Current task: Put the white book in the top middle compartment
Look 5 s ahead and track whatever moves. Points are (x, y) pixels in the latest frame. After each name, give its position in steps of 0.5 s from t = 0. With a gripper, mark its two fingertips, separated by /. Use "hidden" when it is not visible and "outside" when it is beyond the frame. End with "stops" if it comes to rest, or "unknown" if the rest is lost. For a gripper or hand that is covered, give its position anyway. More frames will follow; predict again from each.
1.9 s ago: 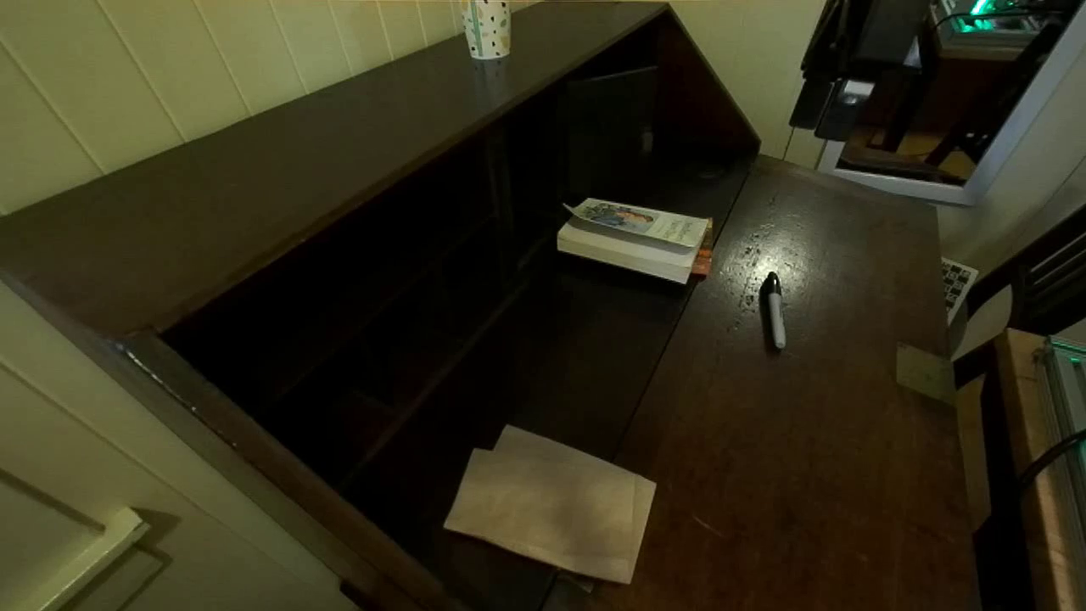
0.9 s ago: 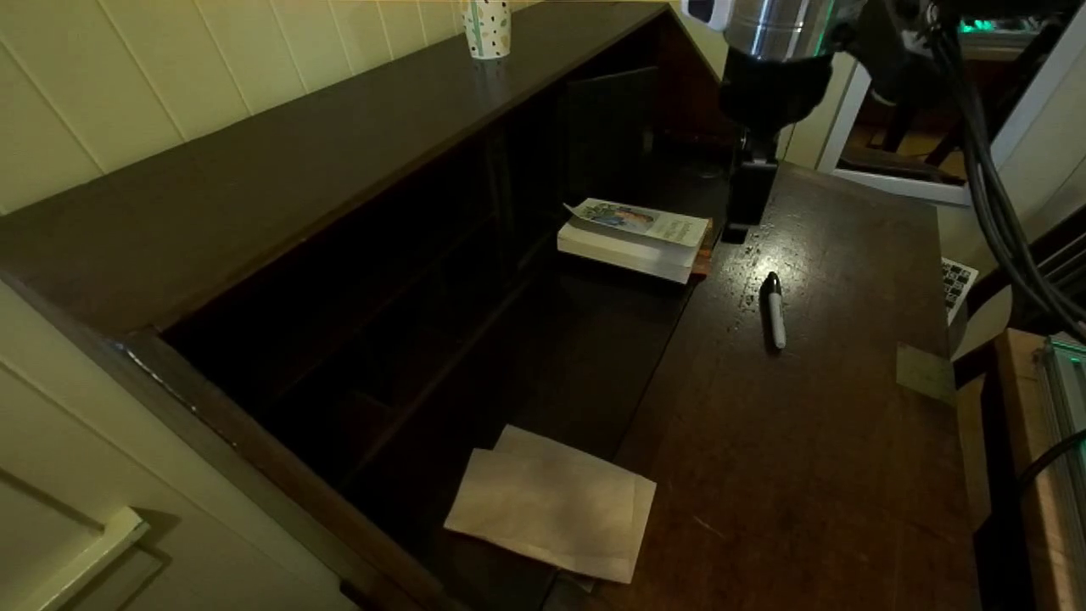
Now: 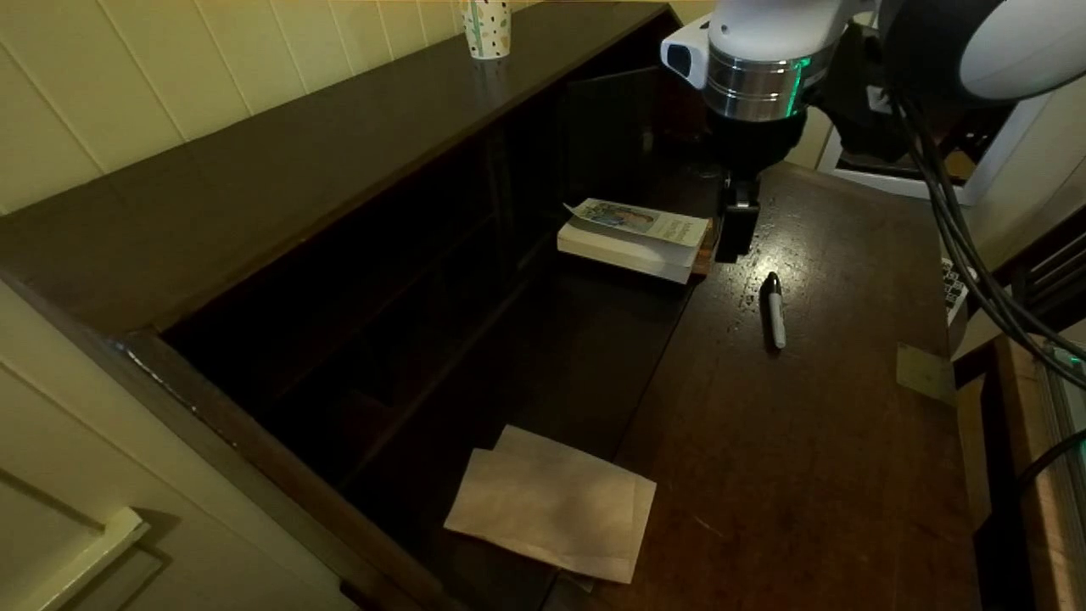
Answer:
white paperback book: (633, 238) (633, 238) (633, 238) (633, 238) (633, 238) (633, 238) (633, 236) (633, 233) (633, 228) (631, 221) (625, 210)
gripper: (727, 197)/(724, 256) (725, 196)/(708, 255) (685, 219)/(660, 273) (659, 230)/(640, 284) (651, 234)/(637, 289) (654, 233)/(643, 288) (657, 235)/(651, 277) (656, 240)/(653, 258) (655, 239)/(653, 253) (659, 222)/(657, 236) (655, 208)/(652, 222)

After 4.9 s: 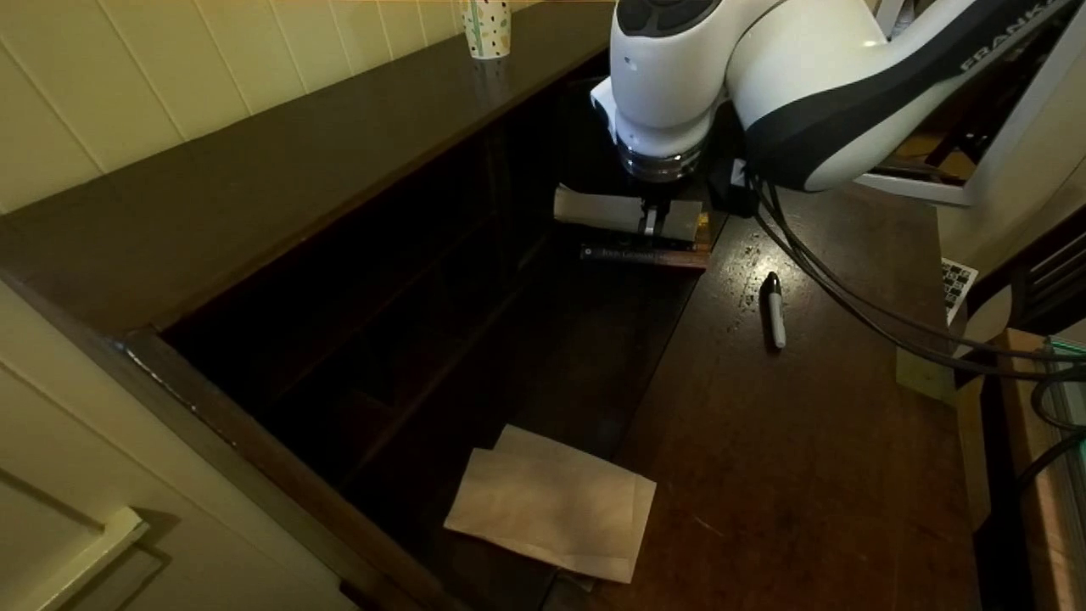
white paperback book: (628, 214) (615, 203) (592, 200) (579, 198) (562, 196) (552, 201) (546, 203) (533, 203) stops
gripper: (657, 211)/(654, 225) (648, 199)/(644, 213) (626, 199)/(622, 212) (605, 199)/(601, 211) (584, 193)/(580, 204) (571, 203)/(567, 213) (565, 202)/(561, 210) (546, 203)/(544, 212) (540, 207)/(537, 216) (532, 202)/(530, 210) (534, 199)/(532, 207)

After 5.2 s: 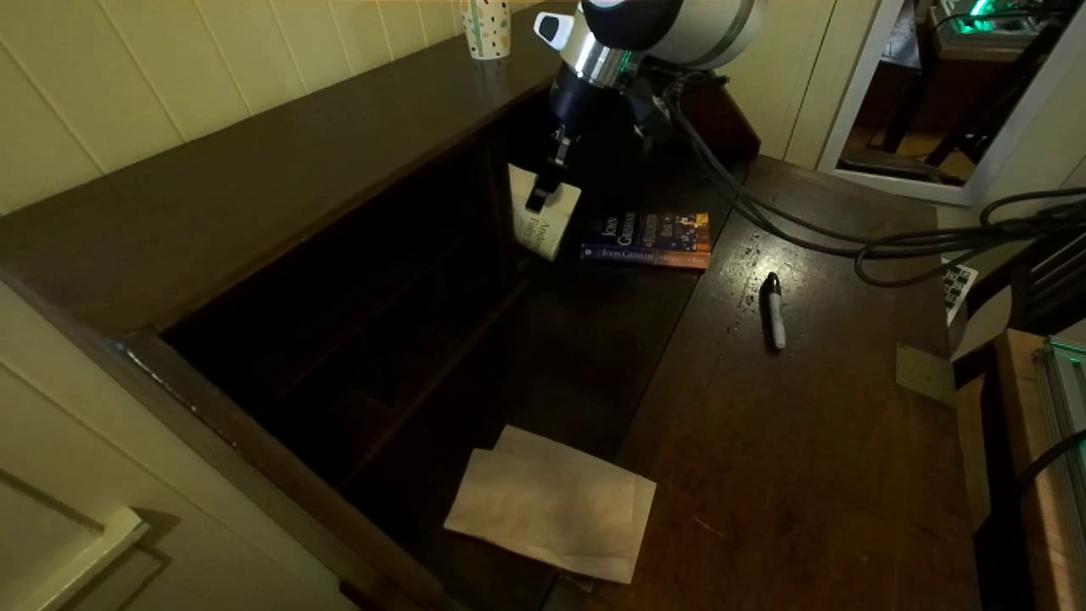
white paperback book: (526, 202) (529, 202) (528, 199) (525, 198) (514, 201) (517, 229) stops
gripper: (537, 201)/(535, 208) (543, 202)/(541, 209) (544, 201)/(542, 209) (538, 198)/(536, 204) (532, 204)/(529, 211) (532, 200)/(526, 214) (537, 187)/(526, 211) (565, 175)/(553, 199) (586, 198)/(573, 225) (588, 209)/(575, 237) (584, 214)/(565, 242)

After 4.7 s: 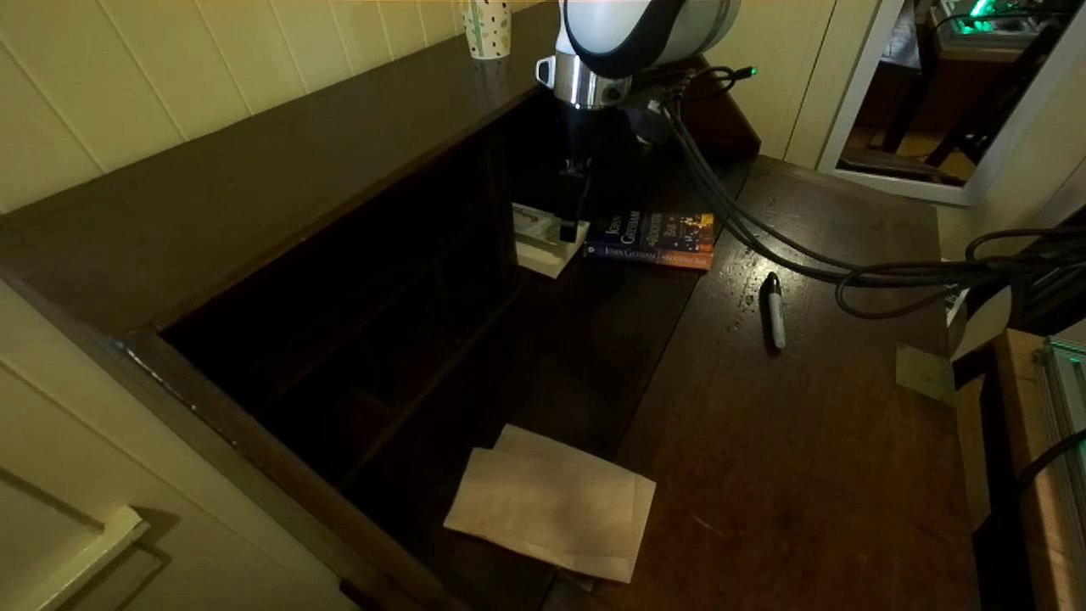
white paperback book: (518, 231) (518, 231) (518, 231) (518, 231) (518, 231) (518, 231) (516, 230) (506, 226) (496, 221) (490, 217) (486, 214)
gripper: (586, 211)/(571, 239) (582, 211)/(561, 239) (581, 212)/(561, 241) (572, 216)/(552, 253) (599, 210)/(578, 247) (587, 232)/(577, 251) (579, 254)/(579, 254) (560, 256)/(560, 257) (545, 250)/(545, 251) (537, 244)/(536, 245) (532, 239)/(532, 239)

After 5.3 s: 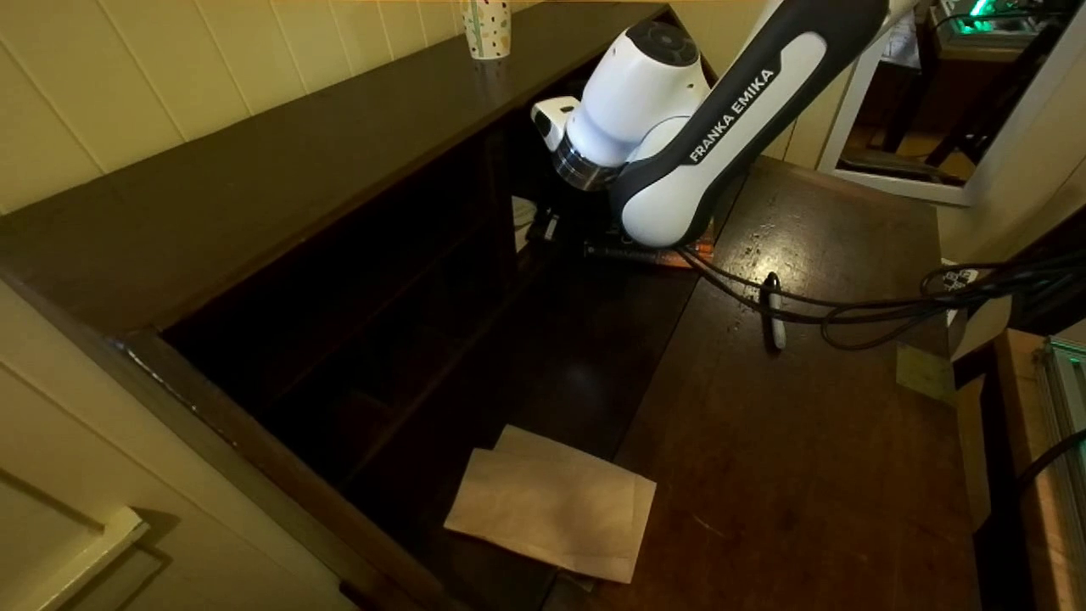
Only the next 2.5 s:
gripper: (532, 238)/(532, 238) (535, 237)/(535, 237) (548, 237)/(548, 238) (551, 258)/(550, 259) (582, 234)/(576, 253) (619, 216)/(596, 248)

